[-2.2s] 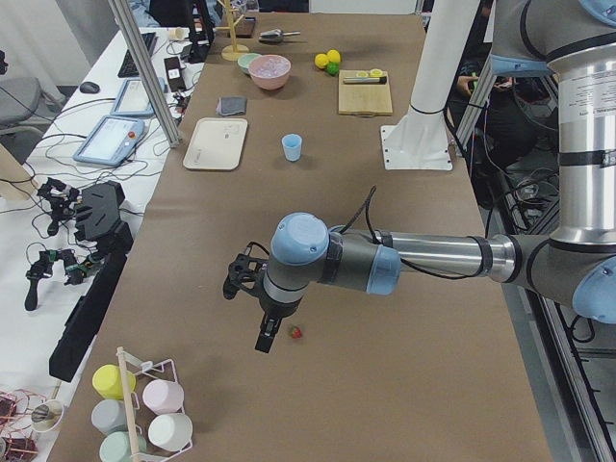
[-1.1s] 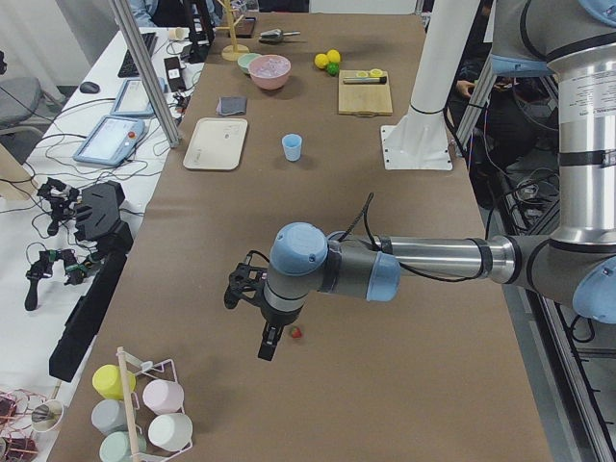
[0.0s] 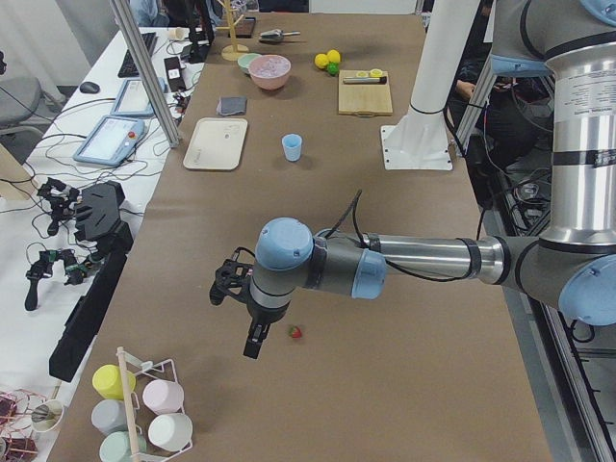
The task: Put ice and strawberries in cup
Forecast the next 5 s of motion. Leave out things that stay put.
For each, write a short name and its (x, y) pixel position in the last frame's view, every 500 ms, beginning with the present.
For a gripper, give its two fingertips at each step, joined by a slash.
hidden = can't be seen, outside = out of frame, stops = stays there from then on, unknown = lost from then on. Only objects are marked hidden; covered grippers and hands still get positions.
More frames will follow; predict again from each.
robot's left gripper: (250, 351)/(264, 314) (249, 349)/(263, 313) (250, 349)/(264, 313) (252, 351)/(265, 314) (251, 351)/(264, 314) (249, 352)/(263, 316) (244, 352)/(258, 316) (238, 352)/(252, 315) stops
robot's right gripper: (306, 9)/(305, 1) (305, 10)/(304, 2) (304, 12)/(303, 5) (297, 15)/(295, 8) (287, 32)/(284, 24) (276, 46)/(272, 37) (268, 60)/(263, 51) (270, 69)/(266, 61) (274, 75)/(269, 67) stops

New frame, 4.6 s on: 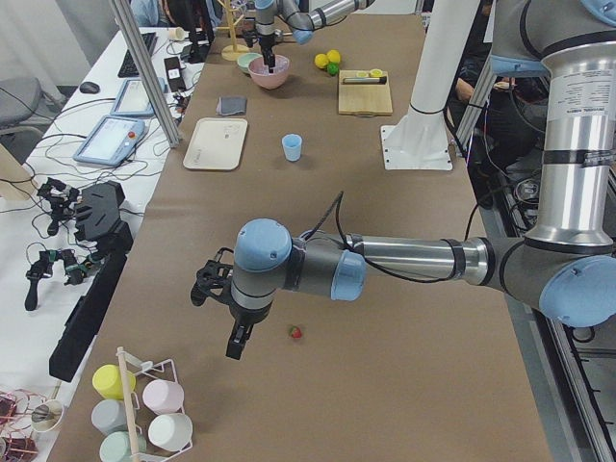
clear ice cube: (269, 75) (269, 75) (269, 75) (269, 75) (269, 75) (269, 74) (267, 73) (264, 66) (260, 59) (273, 87) (287, 118)
robot's right gripper: (272, 76)/(268, 68) (270, 76)/(266, 68) (272, 78)/(268, 71) (272, 78)/(268, 71) (272, 78)/(268, 72) (271, 78)/(268, 73) (269, 77)/(267, 73) (264, 67)/(262, 64) (261, 61)/(260, 59) (276, 96)/(276, 94) (288, 127)/(289, 124)

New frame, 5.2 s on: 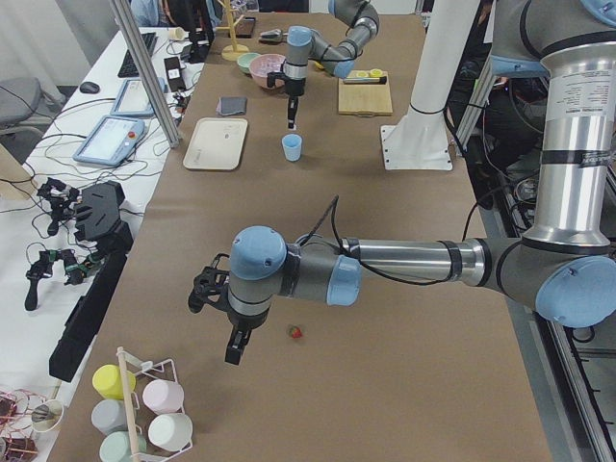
robot's right gripper: (292, 133)/(292, 130) (293, 138)/(294, 135) (288, 135)/(291, 128) (275, 101)/(277, 91) (270, 68)/(265, 58) (267, 55)/(260, 45) (273, 58)/(267, 50) (278, 63)/(273, 56) (284, 64)/(279, 58) stops

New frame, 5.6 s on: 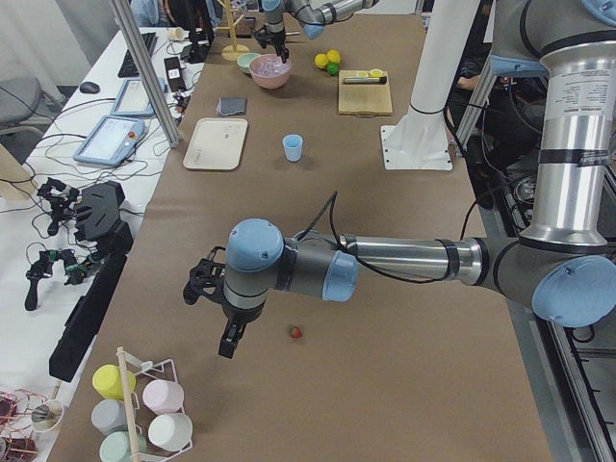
clear ice cube: (285, 65) (285, 65) (285, 65) (285, 65) (285, 65) (280, 61) (273, 54) (275, 70) (282, 95) (290, 120) hidden
robot's right gripper: (286, 66)/(281, 59) (286, 66)/(281, 59) (287, 67)/(282, 61) (287, 68)/(283, 62) (286, 66)/(284, 64) (282, 62)/(280, 60) (273, 55)/(271, 52) (278, 78)/(278, 76) (291, 115)/(292, 113) (293, 133)/(293, 130) (293, 139)/(294, 136)

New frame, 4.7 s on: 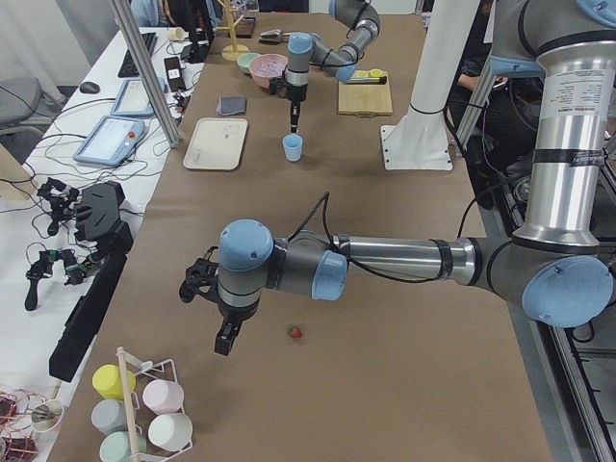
robot's left gripper: (226, 348)/(242, 313) (225, 349)/(241, 313) (223, 347)/(239, 311) (221, 345)/(238, 309) (221, 343)/(238, 308) (220, 341)/(237, 306) (221, 337)/(238, 304) (220, 337)/(238, 303) (220, 336)/(238, 302) (215, 332)/(233, 298) (213, 330)/(232, 296)
robot's right gripper: (293, 137)/(294, 135) (292, 140)/(293, 134) (277, 121)/(281, 113) (269, 83)/(271, 74) (271, 62)/(269, 52) (271, 51)/(271, 41) (271, 57)/(273, 47) (280, 72)/(280, 62) (282, 75)/(282, 66) stops

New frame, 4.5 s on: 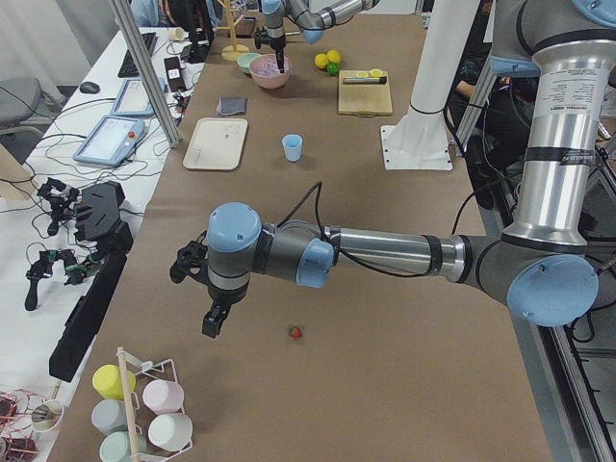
clear ice cube: (283, 73) (283, 73) (284, 73) (282, 71) (275, 64) (269, 65) (277, 92) (285, 118) (288, 131) hidden hidden
robot's left gripper: (215, 332)/(234, 299) (213, 330)/(232, 296) (213, 330)/(232, 297) (213, 329)/(232, 296) (212, 329)/(231, 296) (212, 329)/(231, 296) (213, 330)/(232, 297) (214, 333)/(233, 300) (214, 334)/(233, 300) (213, 332)/(232, 299) (208, 312)/(230, 282)
robot's right gripper: (284, 76)/(284, 67) (286, 76)/(286, 67) (286, 76)/(286, 70) (286, 75)/(286, 71) (277, 66)/(277, 62) (266, 62)/(266, 58) (275, 86)/(276, 83) (286, 126)/(287, 123) (288, 135)/(290, 132) (288, 136)/(291, 130) (284, 110)/(289, 104)

